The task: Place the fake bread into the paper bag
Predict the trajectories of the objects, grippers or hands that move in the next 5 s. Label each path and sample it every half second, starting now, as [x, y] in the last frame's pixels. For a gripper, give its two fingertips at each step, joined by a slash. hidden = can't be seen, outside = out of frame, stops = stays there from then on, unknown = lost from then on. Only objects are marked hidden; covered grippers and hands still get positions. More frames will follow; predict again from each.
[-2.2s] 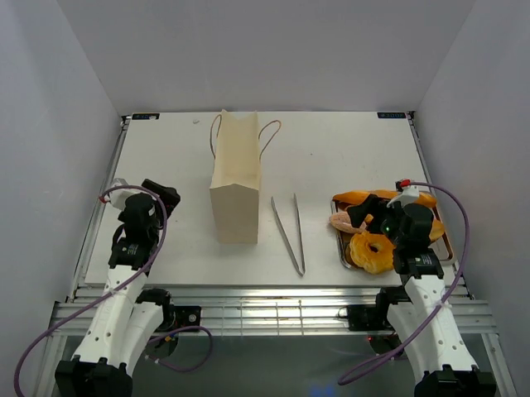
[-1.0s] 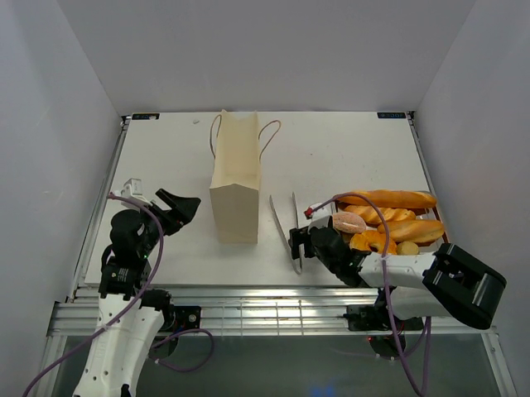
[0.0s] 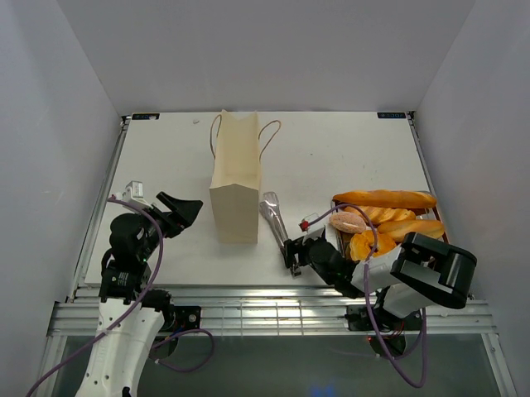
metal tongs: [280, 231] [280, 232] [279, 232] [281, 232] [292, 232] [292, 240] [282, 243] [278, 246] stops
robot's right gripper: [281, 245]/[302, 236] [281, 238]/[304, 228] [275, 241]/[294, 231] [282, 238]/[289, 235] [294, 235]/[299, 235] [291, 246]/[294, 248] [288, 230]/[296, 230] [285, 240]/[302, 234] [276, 252]/[296, 241] [275, 255]/[296, 245] [277, 251]/[299, 242]

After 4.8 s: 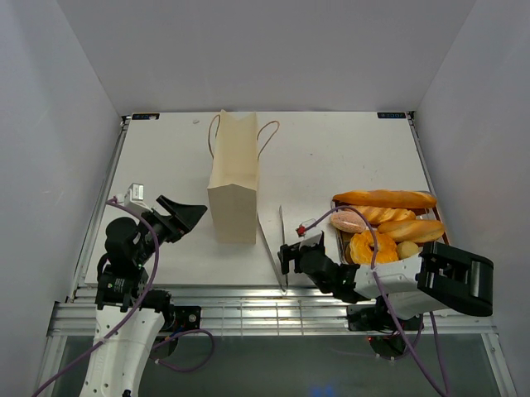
metal tongs: [276, 249] [276, 249] [276, 250] [276, 250] [277, 251] [278, 251] [288, 249] [306, 243] [323, 243] [345, 242] [348, 248]
robot's left gripper: [191, 215]/[204, 205] [190, 215]/[204, 206] [190, 215]/[204, 206] [190, 216]/[204, 207] [190, 216]/[204, 208] [190, 216]/[204, 207] [185, 212]/[200, 203] [179, 203]/[195, 196] [181, 201]/[198, 194] [183, 195]/[199, 188] [186, 196]/[202, 189]
robot's right gripper: [279, 251]/[301, 242] [272, 256]/[294, 245] [263, 261]/[286, 249] [261, 254]/[282, 248] [264, 254]/[282, 249] [269, 253]/[272, 252] [291, 246]/[293, 246] [304, 248]/[308, 248] [319, 249]/[324, 249] [338, 243]/[348, 244] [343, 246]/[359, 250]

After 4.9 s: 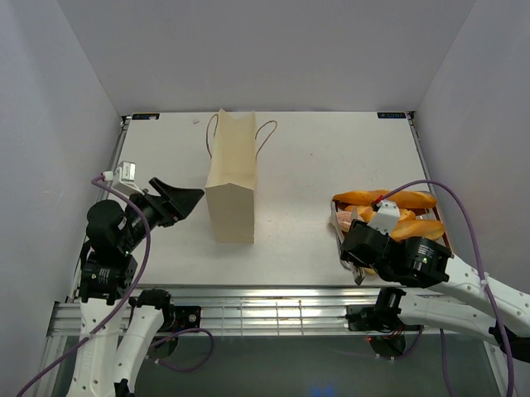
metal tongs: [349, 243] [337, 279] [314, 298] [301, 303] [302, 304] [305, 303] [305, 301] [315, 292] [319, 270] [328, 251] [337, 241]
robot's left gripper: [185, 195]/[201, 189] [189, 195]/[204, 189] [191, 197]/[206, 191] [192, 200]/[207, 194] [192, 202]/[207, 196] [192, 205]/[207, 198] stops
robot's right gripper: [342, 246]/[358, 249] [347, 246]/[364, 250] [332, 251]/[352, 254] [304, 281]/[329, 275] [295, 305]/[316, 292] [294, 310]/[318, 298] [296, 305]/[313, 298] [313, 299]/[314, 298] [313, 268]/[315, 268] [324, 244]/[329, 245] [330, 242]/[337, 243]

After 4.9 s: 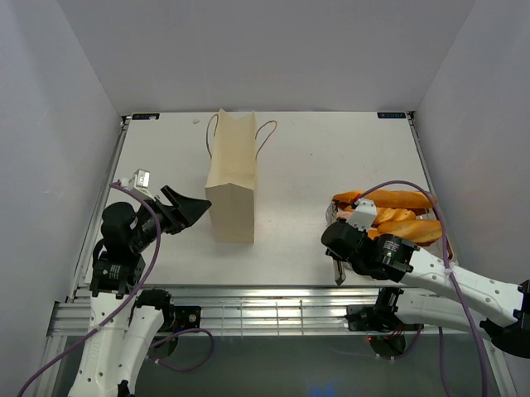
metal tongs: [336, 242] [345, 232] [367, 222] [384, 219] [392, 218] stops
robot's left gripper: [194, 208]/[209, 201] [196, 208]/[210, 202] [186, 194]/[203, 188] [183, 182]/[202, 179] [188, 181]/[207, 180] stops
robot's right gripper: [329, 242]/[336, 243] [341, 230]/[348, 232] [358, 220]/[366, 224] [377, 216]/[383, 222] [387, 214]/[394, 225] [389, 213]/[396, 225] [388, 211]/[394, 223] [387, 212]/[392, 225] [387, 213]/[392, 226] [389, 216]/[390, 219] [389, 215]/[390, 218]

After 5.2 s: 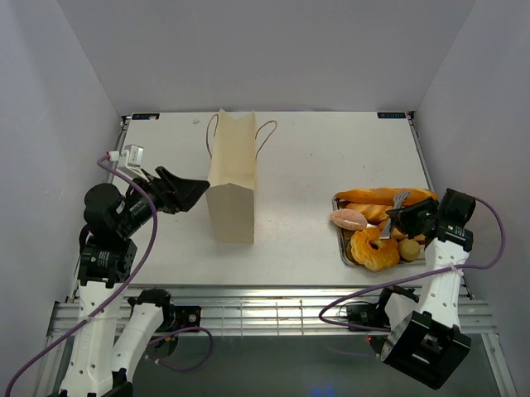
robot's right gripper: [388, 212]/[389, 215] [382, 208]/[385, 220] [382, 205]/[384, 218] [383, 203]/[383, 217] [384, 201]/[384, 215] [381, 206]/[381, 220] [381, 206]/[381, 219] [382, 204]/[382, 218] [381, 207]/[381, 219] [382, 207]/[382, 216] [387, 205]/[387, 212]

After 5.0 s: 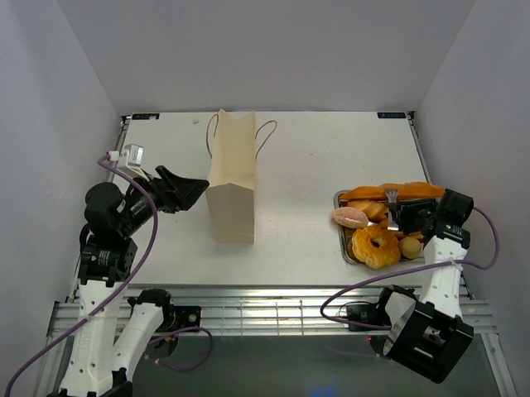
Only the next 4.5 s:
metal tongs: [393, 209] [393, 208] [392, 187] [381, 150] [364, 112] [332, 76] [293, 116] [278, 151] [278, 181] [279, 189]
long baguette: [393, 192] [394, 189] [391, 161] [373, 113] [345, 66] [295, 24] [255, 74] [236, 117] [231, 148] [230, 156]
paper bag: [233, 177] [233, 177] [233, 177] [233, 177] [233, 177] [233, 177] [233, 177] [232, 180] [232, 185] [232, 188]
robot's left gripper: [189, 181]/[207, 180] [187, 181]/[205, 179] [177, 177]/[196, 172] [165, 162]/[185, 157] [181, 142]/[201, 142] [196, 133]/[212, 132] [207, 130]/[213, 128] [203, 134]/[203, 134] stops
robot's right gripper: [387, 205]/[387, 212] [388, 204]/[388, 211] [392, 193]/[393, 199] [381, 160]/[383, 166] [359, 105]/[361, 110] [322, 79]/[325, 82] [284, 115]/[288, 118] [272, 161]/[277, 162] [268, 187]/[274, 186] [272, 197]/[277, 195]

